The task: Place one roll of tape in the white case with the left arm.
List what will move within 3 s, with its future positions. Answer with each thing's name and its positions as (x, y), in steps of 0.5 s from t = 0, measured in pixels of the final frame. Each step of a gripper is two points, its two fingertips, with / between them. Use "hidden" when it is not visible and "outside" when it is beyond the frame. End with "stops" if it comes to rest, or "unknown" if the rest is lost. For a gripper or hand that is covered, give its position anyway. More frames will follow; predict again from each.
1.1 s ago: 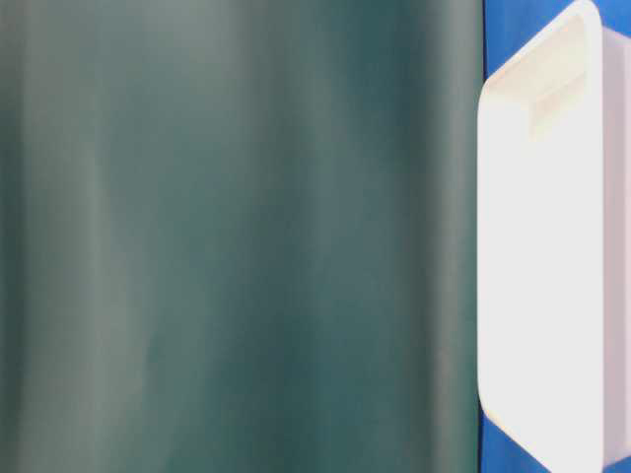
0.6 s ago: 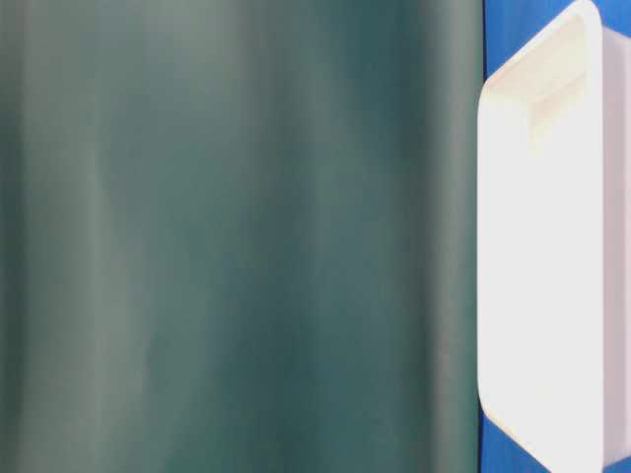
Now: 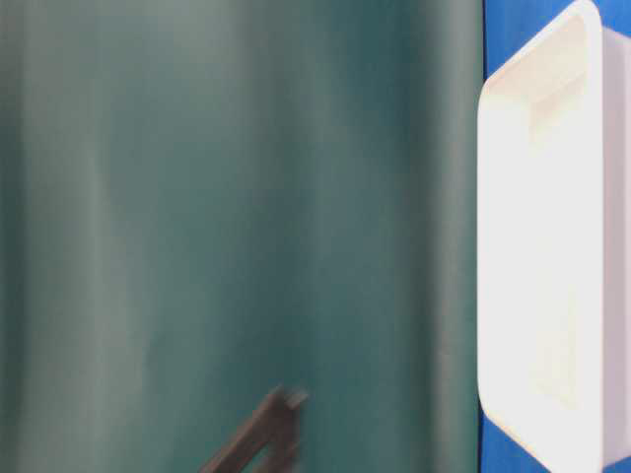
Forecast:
red tape roll: hidden hidden hidden hidden (554, 235) (478, 250) (551, 254)
black robot gripper: (302, 396)/(280, 391) (619, 304)/(560, 282) outside outside (595, 239)/(557, 236) (503, 244)/(483, 243) (579, 244)/(553, 243)

